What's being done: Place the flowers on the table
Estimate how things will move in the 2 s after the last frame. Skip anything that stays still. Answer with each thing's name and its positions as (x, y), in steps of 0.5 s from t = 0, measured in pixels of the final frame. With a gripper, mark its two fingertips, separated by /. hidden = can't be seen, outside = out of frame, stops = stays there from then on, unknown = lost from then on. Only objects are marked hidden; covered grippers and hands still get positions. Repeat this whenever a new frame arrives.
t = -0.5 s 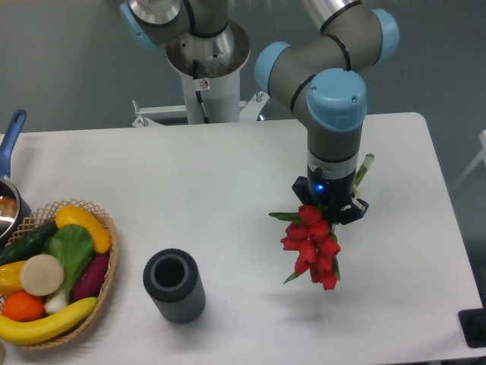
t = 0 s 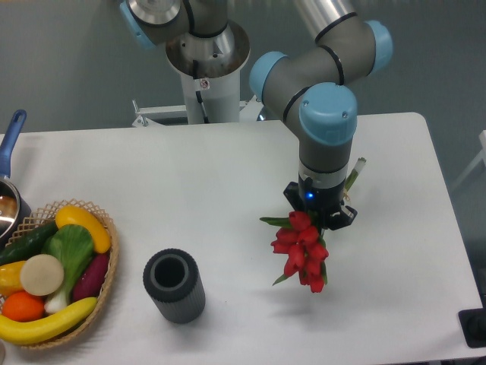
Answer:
red tulip bouquet: (313, 232) (283, 229) (276, 233) (266, 237) (263, 237)
gripper: (319, 228)/(316, 227) (288, 225)/(283, 223) (293, 237)/(273, 224) (309, 239)/(272, 219) (343, 230)/(302, 213)

